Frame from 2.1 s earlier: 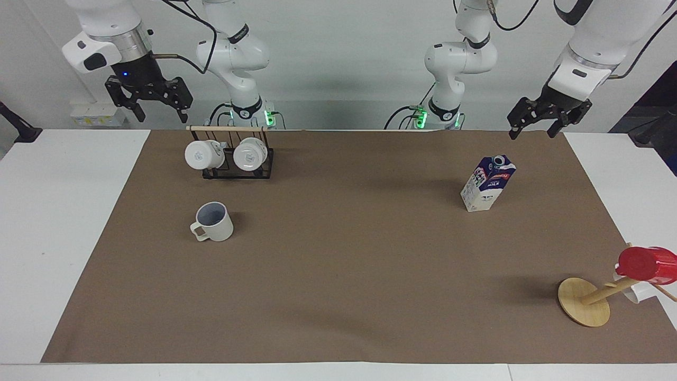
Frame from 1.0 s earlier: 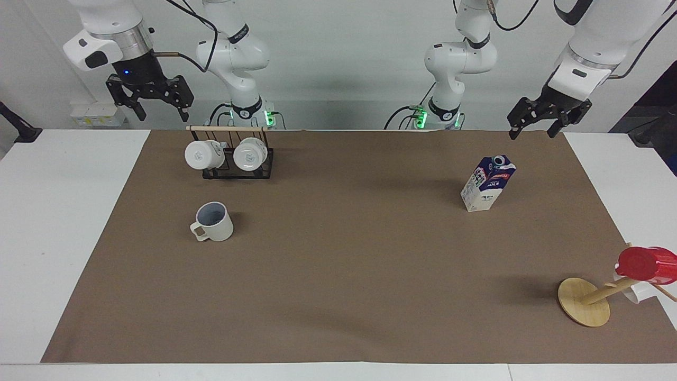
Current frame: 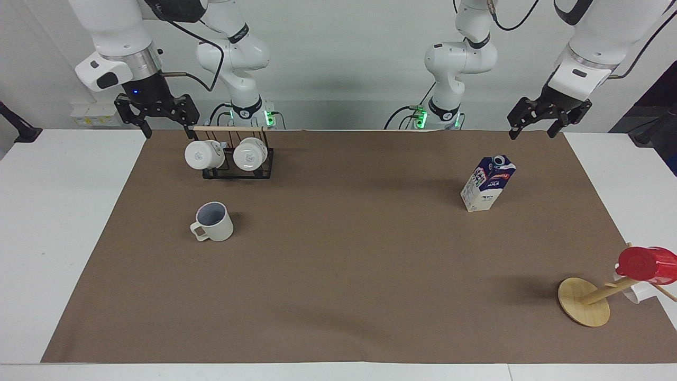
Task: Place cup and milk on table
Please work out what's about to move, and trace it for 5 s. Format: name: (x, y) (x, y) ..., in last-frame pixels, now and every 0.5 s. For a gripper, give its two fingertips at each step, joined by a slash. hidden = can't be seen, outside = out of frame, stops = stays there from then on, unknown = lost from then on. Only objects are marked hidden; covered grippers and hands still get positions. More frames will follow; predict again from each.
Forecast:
white mug with dark interior: (213, 221) (213, 221) (213, 221) (213, 221) (213, 221) (213, 221) (213, 223) (211, 226) (206, 222) (216, 203) (265, 187)
robot's right gripper: (150, 135)/(189, 136) (181, 171)/(218, 170) (195, 203)/(228, 201) (204, 213)/(236, 211) (211, 220)/(241, 218) (213, 225)/(242, 224) (225, 228)/(230, 228) (227, 228)/(229, 228) (221, 223)/(222, 223) (224, 200)/(226, 200) (278, 187)/(280, 187)

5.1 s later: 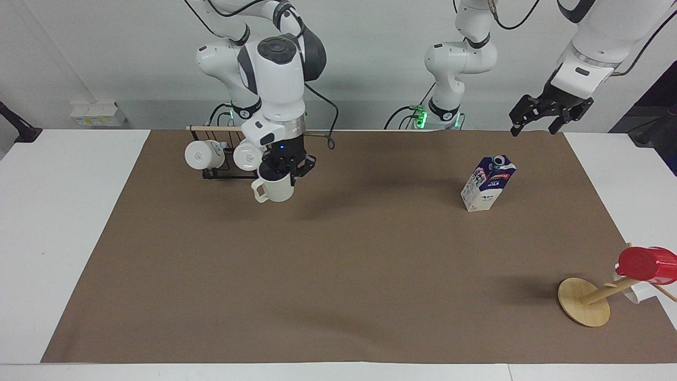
white mug with dark interior: (274, 184) (324, 184) (351, 189) (360, 197) (361, 203) stops
blue and white milk carton: (488, 183) (488, 183) (488, 183) (488, 183) (488, 183) (488, 183) (488, 183) (488, 183) (489, 182) (481, 183) (455, 185)
robot's left gripper: (516, 133)/(551, 131) (523, 133)/(557, 130) (523, 133)/(557, 130) (522, 133)/(556, 130) (522, 133)/(557, 130) (501, 153)/(532, 150) (488, 153)/(517, 150) (481, 166)/(509, 164) (486, 168)/(503, 166) (490, 169)/(503, 168) (452, 171)/(465, 170)
robot's right gripper: (291, 184)/(292, 185) (339, 185)/(340, 185) (369, 192)/(370, 193) (374, 201)/(376, 201) (375, 207)/(376, 207) (369, 208)/(380, 210) (361, 205)/(390, 210) (350, 187)/(382, 191) (303, 166)/(337, 169) (233, 145)/(269, 149) (187, 143)/(224, 147)

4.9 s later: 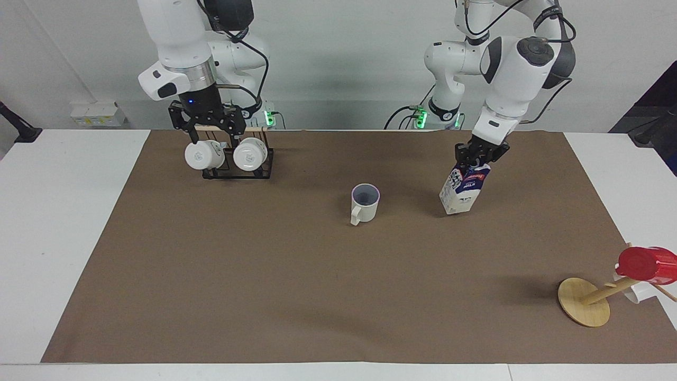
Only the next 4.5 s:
blue and white milk carton: (464, 186) (433, 183) (417, 185) (407, 190) (404, 192) stops
robot's left gripper: (462, 172)/(476, 170) (433, 169)/(446, 168) (413, 171)/(427, 170) (404, 177)/(417, 176) (400, 181)/(413, 180) (394, 181)/(419, 178) (404, 143)/(435, 139) (461, 119)/(494, 119) (503, 115)/(537, 117) (504, 114)/(538, 116)
robot's right gripper: (196, 142)/(233, 145) (174, 134)/(212, 139) (150, 125)/(187, 131) (149, 126)/(188, 130) (153, 127)/(192, 129) stops

